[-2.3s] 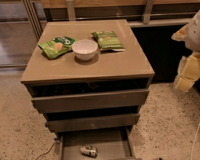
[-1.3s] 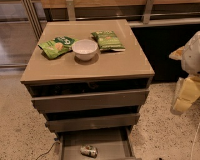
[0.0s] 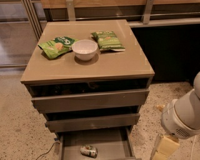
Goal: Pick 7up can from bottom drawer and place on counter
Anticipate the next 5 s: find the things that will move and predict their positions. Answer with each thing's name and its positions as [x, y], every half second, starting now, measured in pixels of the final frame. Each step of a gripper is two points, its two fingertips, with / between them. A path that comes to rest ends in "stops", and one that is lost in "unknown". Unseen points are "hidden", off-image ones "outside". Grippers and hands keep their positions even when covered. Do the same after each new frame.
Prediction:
robot gripper: [156, 107]/[151, 159] [144, 117]/[137, 159] [140, 121]/[133, 159] [137, 124]/[129, 159] [130, 129]/[122, 159] [127, 131]/[119, 159] [122, 132]/[114, 159] [113, 134]/[107, 159] [108, 134]/[103, 159] stops

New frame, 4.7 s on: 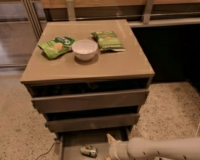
robot gripper: [107, 134]/[101, 159] [108, 135]/[102, 159] [108, 135]/[102, 159] [106, 136]/[100, 159] [104, 135]/[98, 159] [103, 135]/[97, 159] [102, 135]/[96, 159] [100, 136]/[93, 159] [99, 138]/[92, 159] [97, 139]/[91, 159] [96, 141]/[90, 159]

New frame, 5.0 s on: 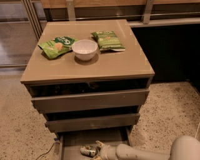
robot gripper: [96, 141]/[90, 159] [94, 144]/[89, 159] [93, 144]/[89, 159] [93, 144]/[88, 159] [92, 144]/[89, 157] [94, 140]/[88, 157] [93, 141]/[88, 154] stops

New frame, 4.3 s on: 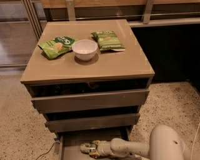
silver and green 7up can: [89, 148] [90, 148] [90, 148] [91, 147] [93, 146] [98, 144] [103, 140] [104, 139] [107, 133] [113, 125] [119, 119]
robot gripper: [92, 142]/[89, 154] [93, 142]/[90, 154] [93, 142]/[90, 154] [95, 141]/[91, 153] [97, 140]/[93, 152] [102, 137]/[98, 150] [107, 134]/[104, 148] [109, 132]/[105, 146] [112, 127]/[107, 141] [118, 118]/[113, 133] [126, 113]/[119, 128]

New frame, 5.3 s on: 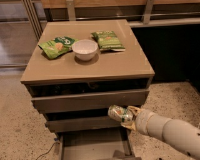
silver and green 7up can: [121, 114] [122, 112] [124, 106] [126, 93] [126, 82] [125, 72] [123, 63] [119, 65] [117, 65] [116, 64] [115, 62]
robot gripper: [128, 107]/[121, 124] [129, 105]/[122, 122] [131, 98]/[124, 116] [134, 85]/[126, 104] [135, 73]/[127, 93] [135, 62]/[126, 83] [132, 53]/[123, 74] [128, 56]/[120, 76] [125, 57]/[117, 75] [125, 56]/[117, 74] [123, 55]/[116, 72]

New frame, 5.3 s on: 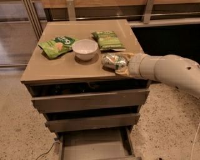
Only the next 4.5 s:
silver and green 7up can: [115, 62] [113, 57] [112, 52] [112, 53] [113, 54] [114, 54] stops
robot gripper: [123, 54]/[115, 72] [121, 49]/[114, 67] [120, 44]/[113, 62] [120, 45]/[114, 62] [121, 46]/[114, 62] [122, 46]/[115, 63] [123, 46]/[116, 62] [124, 46]/[116, 62] [127, 41]/[115, 64] [130, 37]/[115, 66]

